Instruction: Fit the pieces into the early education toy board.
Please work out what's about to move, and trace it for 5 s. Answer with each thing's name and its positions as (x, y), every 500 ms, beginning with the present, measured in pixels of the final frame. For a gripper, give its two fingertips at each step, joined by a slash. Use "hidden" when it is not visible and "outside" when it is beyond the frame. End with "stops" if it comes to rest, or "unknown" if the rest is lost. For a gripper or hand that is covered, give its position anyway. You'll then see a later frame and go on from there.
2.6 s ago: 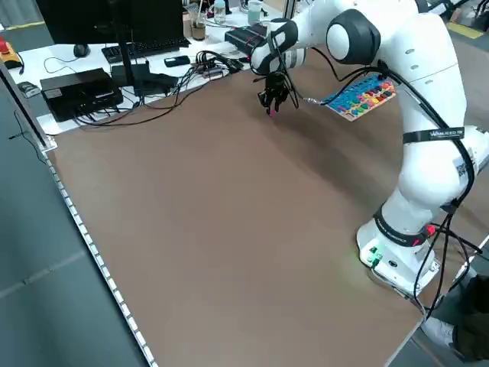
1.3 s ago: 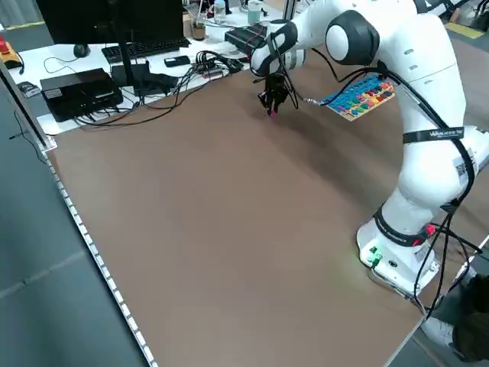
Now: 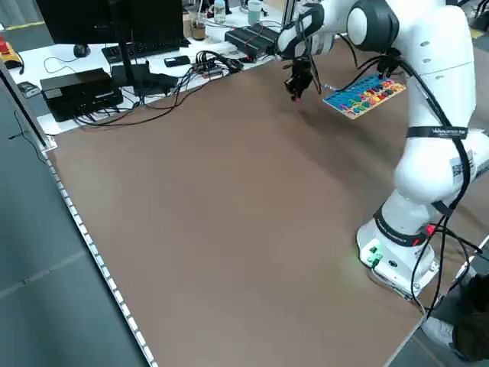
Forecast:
small pink puzzle piece: (296, 99) (312, 98) (328, 97) (337, 99) (345, 103) (353, 106) (354, 108) (353, 110) stops
black robot gripper: (293, 100)/(300, 97) (309, 99)/(315, 96) (325, 98)/(331, 95) (335, 100)/(340, 97) (343, 104)/(348, 101) (351, 107)/(356, 104) (352, 109)/(357, 106) (352, 110)/(357, 107) stops

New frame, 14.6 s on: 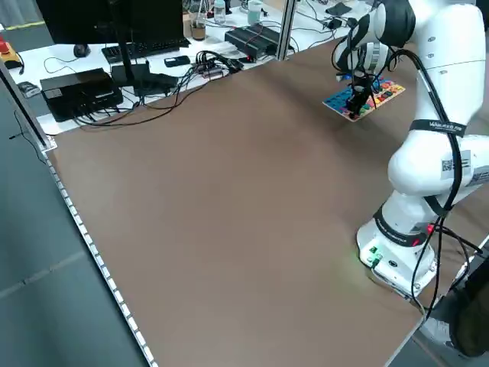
black robot gripper: (351, 118)/(357, 115) (351, 118)/(357, 115) (351, 117)/(357, 114) (351, 117)/(357, 114) (350, 117)/(357, 114) (350, 116)/(356, 113) (350, 116)/(356, 113) (349, 114)/(355, 111) (349, 111)/(355, 107) (348, 107)/(355, 104) (341, 94)/(349, 91)

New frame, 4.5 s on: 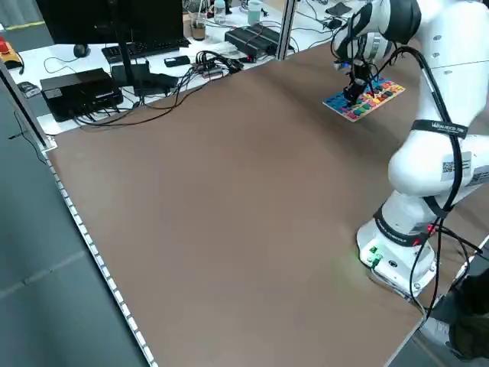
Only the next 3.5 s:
black robot gripper: (348, 107)/(355, 104) (341, 94)/(349, 91) (325, 70)/(336, 66) (302, 38)/(320, 34) outside outside outside outside

